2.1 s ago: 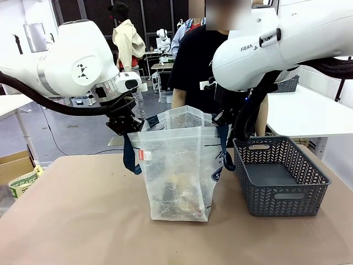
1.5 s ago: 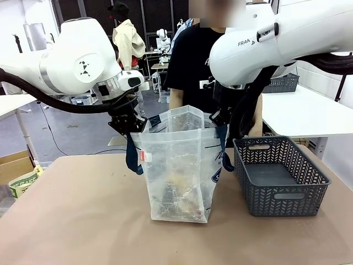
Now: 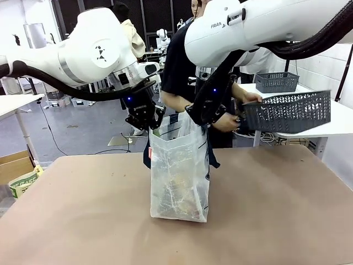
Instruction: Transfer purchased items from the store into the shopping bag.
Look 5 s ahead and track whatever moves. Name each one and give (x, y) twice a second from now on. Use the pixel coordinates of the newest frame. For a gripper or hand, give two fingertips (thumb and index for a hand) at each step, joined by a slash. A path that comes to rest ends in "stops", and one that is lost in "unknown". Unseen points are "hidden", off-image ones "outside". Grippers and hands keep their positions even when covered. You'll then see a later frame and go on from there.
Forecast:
dark gray perforated basket: (287, 112) (291, 98) (303, 98) (313, 103) stops
hand on the left: (239, 118)/(241, 124) (266, 101)/(271, 106) (291, 96)/(297, 101) (303, 99)/(310, 104) (274, 116)/(277, 121) outside outside (237, 146)/(234, 155) (239, 147)/(237, 155) stops
hand on the right: (257, 100)/(262, 101) (261, 90)/(266, 93) (276, 90)/(282, 93) (287, 92)/(293, 95) outside outside outside outside outside outside (259, 77)/(263, 80)
robot's left gripper: (158, 138)/(158, 138) (162, 135)/(161, 135) (168, 135)/(168, 135) (173, 134)/(172, 135) (173, 135)/(173, 135) (174, 133)/(174, 133) (174, 133)/(174, 134) (175, 134)/(175, 134) (178, 136)/(178, 136) (185, 134)/(176, 136) (193, 129)/(175, 135)
robot's right gripper: (201, 134)/(201, 134) (196, 134)/(195, 134) (190, 134)/(189, 134) (186, 135)/(186, 135) (187, 134)/(187, 134) (185, 134)/(185, 134) (186, 137)/(185, 137) (186, 136)/(186, 136) (183, 137)/(183, 137) stops

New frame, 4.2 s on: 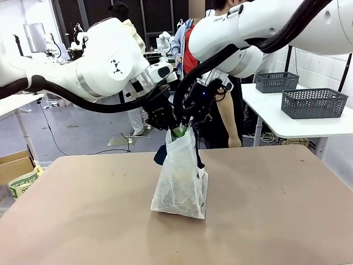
dark gray perforated basket: (277, 82) (277, 82) (275, 84) (284, 89) (294, 92) stops
hand on the left: (241, 147)/(238, 155) (241, 147)/(238, 155) (239, 147)/(236, 156) (238, 146)/(235, 155) (235, 145)/(232, 153) (232, 145)/(229, 154) (231, 147)/(227, 155) (231, 148)/(228, 156) (232, 148)/(229, 156) (233, 148)/(230, 156) outside
hand on the right: outside (255, 76)/(259, 79) (263, 78)/(268, 82) (274, 82)/(278, 87) (281, 84)/(284, 89) outside outside outside outside outside outside
robot's left gripper: (180, 136)/(178, 137) (189, 132)/(176, 136) (194, 126)/(173, 134) (195, 127)/(174, 136) (191, 140)/(171, 143) (186, 141)/(175, 143) (181, 141)/(180, 141) stops
robot's right gripper: (182, 137)/(182, 137) (181, 137)/(181, 137) (181, 138)/(181, 138) (179, 139)/(179, 139) (178, 139)/(178, 139) (178, 138)/(178, 138) (178, 138)/(178, 138) (178, 137)/(178, 137) (188, 137)/(177, 132) (209, 133)/(189, 119) (247, 127)/(226, 118)

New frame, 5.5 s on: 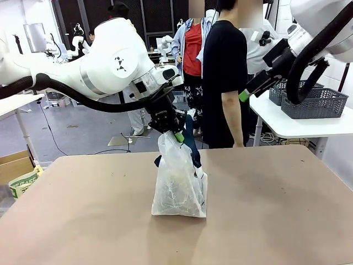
translucent shopping bag with blue handles: (180, 168) (180, 168) (180, 168) (156, 153) (132, 137) (109, 144) (85, 150) (63, 156) (53, 158) (46, 163) (42, 169)
robot's left gripper: (182, 142)/(181, 142) (182, 142)/(181, 142) (181, 141)/(181, 141) (164, 127)/(163, 127) (129, 108)/(128, 108) (88, 107)/(87, 107) (55, 120)/(54, 120) (57, 127)/(56, 127) (49, 130)/(48, 130) (33, 138)/(32, 138) (30, 144)/(29, 144)
robot's right gripper: (251, 94)/(237, 97) (254, 98)/(240, 101) (254, 98)/(240, 101) (253, 101)/(245, 100) (255, 103)/(248, 102) stops

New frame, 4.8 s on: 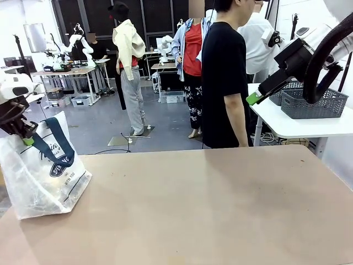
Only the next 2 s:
robot's left gripper: (30, 144)/(29, 144) (30, 144)/(29, 144) (37, 146)/(27, 143) (39, 136)/(18, 130) (50, 125)/(29, 119)

